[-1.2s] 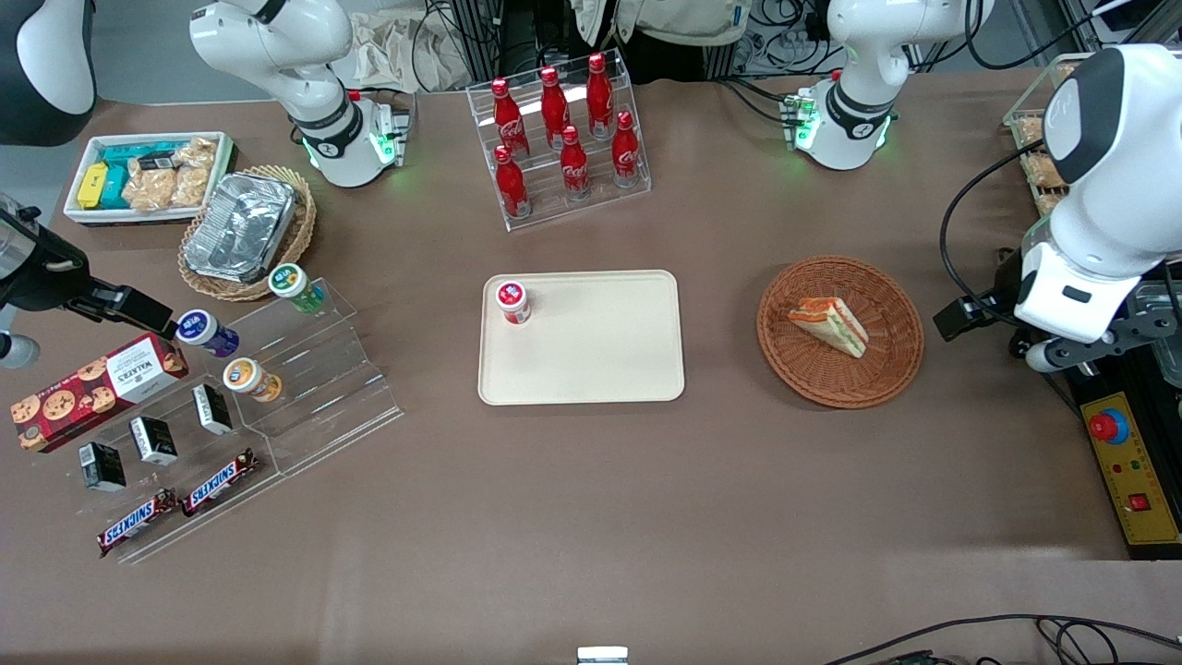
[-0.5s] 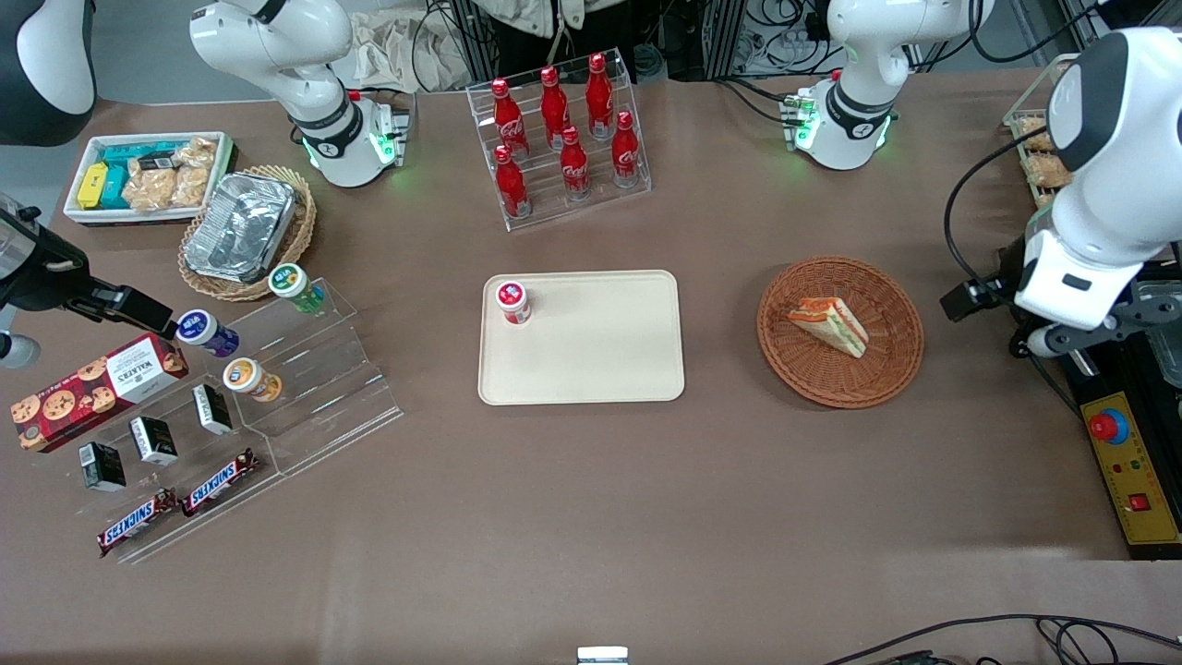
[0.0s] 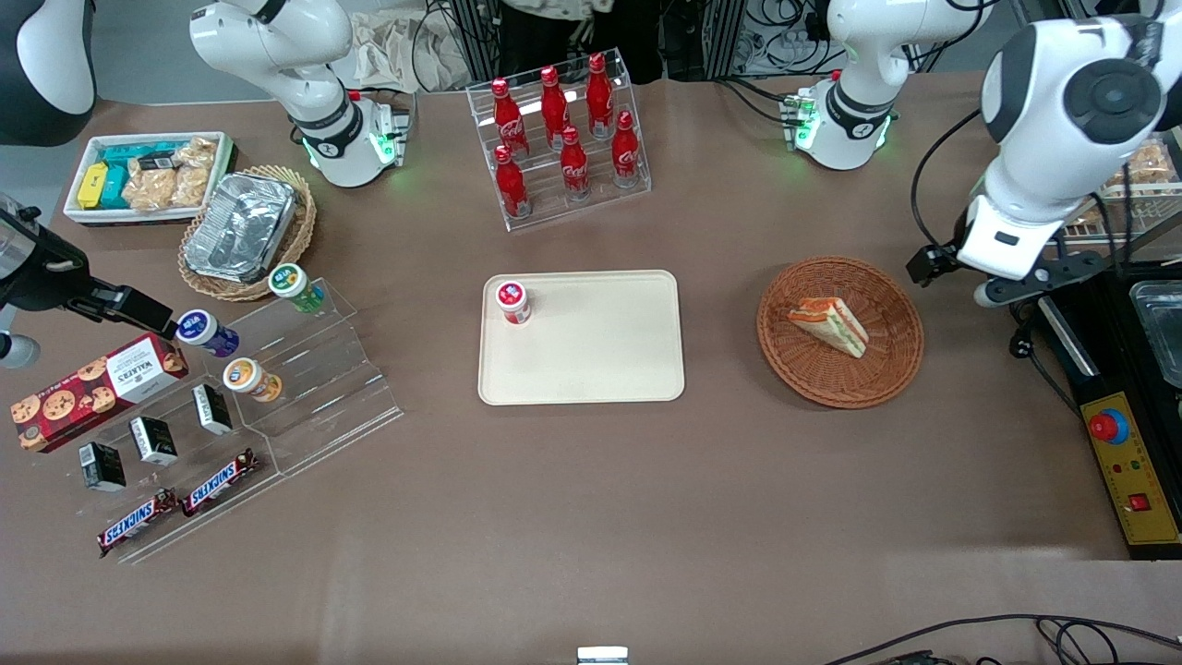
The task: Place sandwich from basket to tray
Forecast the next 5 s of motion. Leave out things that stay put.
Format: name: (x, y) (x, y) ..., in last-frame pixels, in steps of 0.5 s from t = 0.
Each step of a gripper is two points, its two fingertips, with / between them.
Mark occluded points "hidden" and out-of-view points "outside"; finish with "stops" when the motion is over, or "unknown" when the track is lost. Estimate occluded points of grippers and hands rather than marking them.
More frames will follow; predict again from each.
wrapped triangular sandwich: (831, 325) (831, 325) (831, 325) (831, 325) (831, 325) (831, 325) (845, 323) (884, 314) (935, 288) (939, 279) (880, 272)
gripper: (925, 282)/(987, 261) (903, 293)/(947, 259) (870, 315)/(897, 275) (833, 323)/(855, 283) (830, 331)/(850, 292) (828, 329)/(844, 299) (840, 326)/(846, 314) (889, 311)/(896, 302) (952, 272)/(963, 264) (948, 269)/(961, 264) (877, 260)/(890, 257)

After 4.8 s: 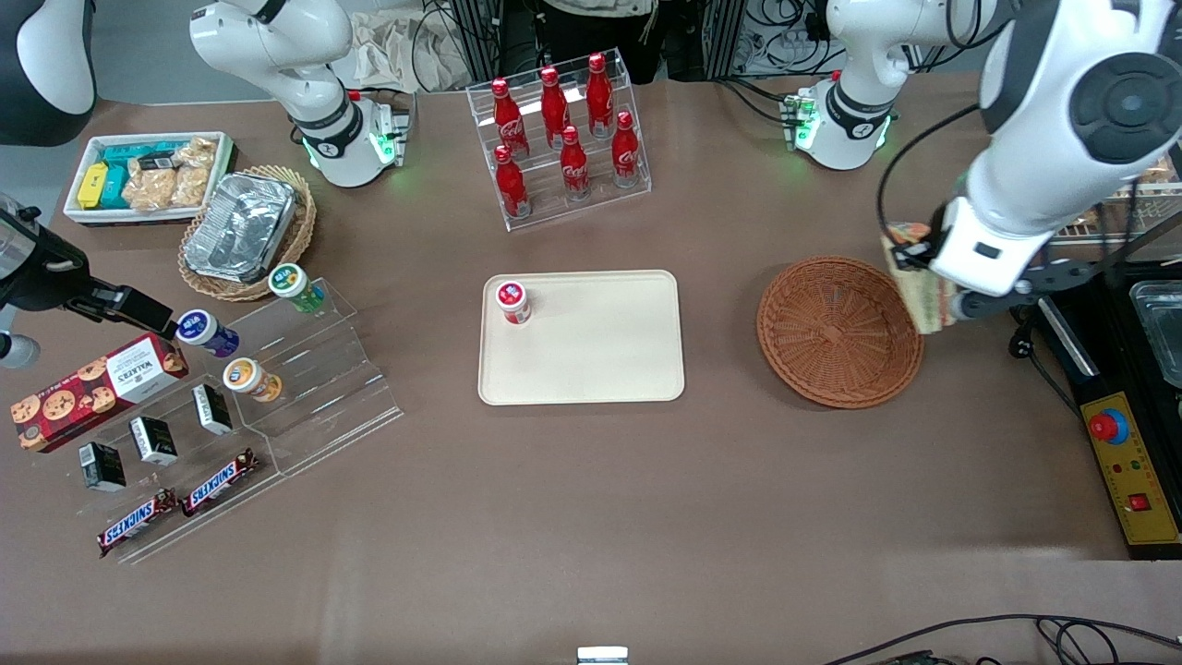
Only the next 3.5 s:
wrapped triangular sandwich: (920, 275) (830, 268) (743, 302) (665, 336) hidden hidden hidden (658, 357)
gripper: (914, 265)/(928, 261) (829, 260)/(841, 257) (743, 290)/(755, 289) (664, 318)/(675, 319) (656, 332)/(666, 332) (657, 335)/(667, 335) (652, 343)/(695, 342) (716, 357)/(773, 348)

